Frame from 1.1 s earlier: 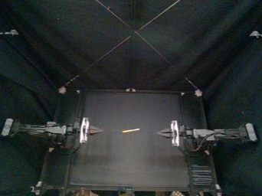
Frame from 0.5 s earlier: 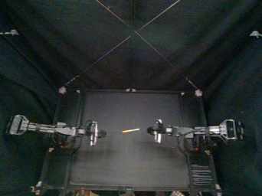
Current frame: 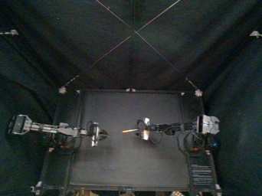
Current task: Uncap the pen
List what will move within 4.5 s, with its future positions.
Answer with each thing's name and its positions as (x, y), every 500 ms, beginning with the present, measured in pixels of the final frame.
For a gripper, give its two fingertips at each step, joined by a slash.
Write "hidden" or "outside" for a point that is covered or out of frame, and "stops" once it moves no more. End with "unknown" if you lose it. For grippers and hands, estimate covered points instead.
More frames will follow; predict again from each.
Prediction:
white pen with orange tip: (132, 130) (132, 130) (130, 131) (128, 133) (129, 135) (131, 135) (135, 135) (138, 134) stops
orange pen cap: (126, 131) (126, 130) (124, 130) (121, 133) (119, 134) (117, 134) (114, 133) stops
left gripper: (111, 135)/(111, 136) (110, 135)/(110, 136) (111, 130)/(111, 138) (117, 129)/(116, 140) (119, 131)/(119, 138) (118, 132)/(118, 136) (115, 132)/(115, 135) stops
right gripper: (136, 126)/(136, 135) (135, 128)/(135, 132) (133, 130)/(133, 132) (132, 132)/(132, 135) (132, 134)/(132, 136) (134, 134)/(134, 136) (138, 134)/(138, 136) (141, 133)/(141, 135) stops

